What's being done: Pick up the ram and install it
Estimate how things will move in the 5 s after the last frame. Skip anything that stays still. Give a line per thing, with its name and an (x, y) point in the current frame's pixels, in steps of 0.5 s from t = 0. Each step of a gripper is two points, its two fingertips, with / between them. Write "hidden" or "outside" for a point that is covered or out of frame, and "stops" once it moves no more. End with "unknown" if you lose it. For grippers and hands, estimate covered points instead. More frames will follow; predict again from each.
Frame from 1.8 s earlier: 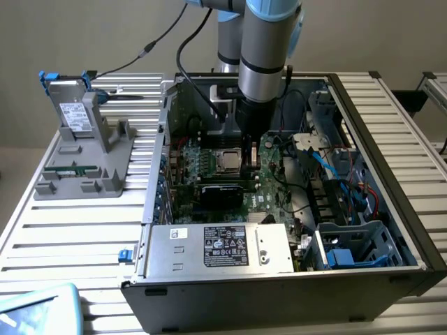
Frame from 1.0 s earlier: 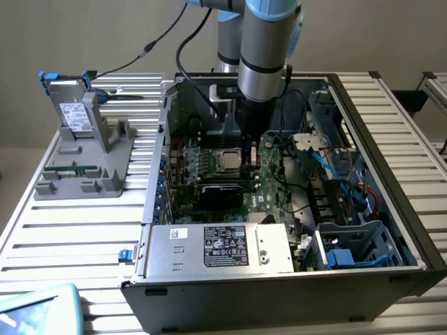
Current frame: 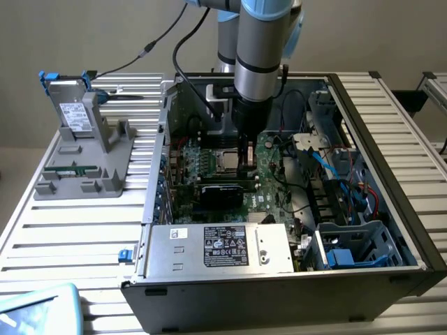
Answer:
black robot gripper: (241, 177)/(241, 174) (239, 177)/(239, 174) (237, 177)/(237, 174) (236, 177)/(236, 174) (234, 177)/(234, 174) (232, 177)/(232, 174) (230, 177)/(230, 174) stops

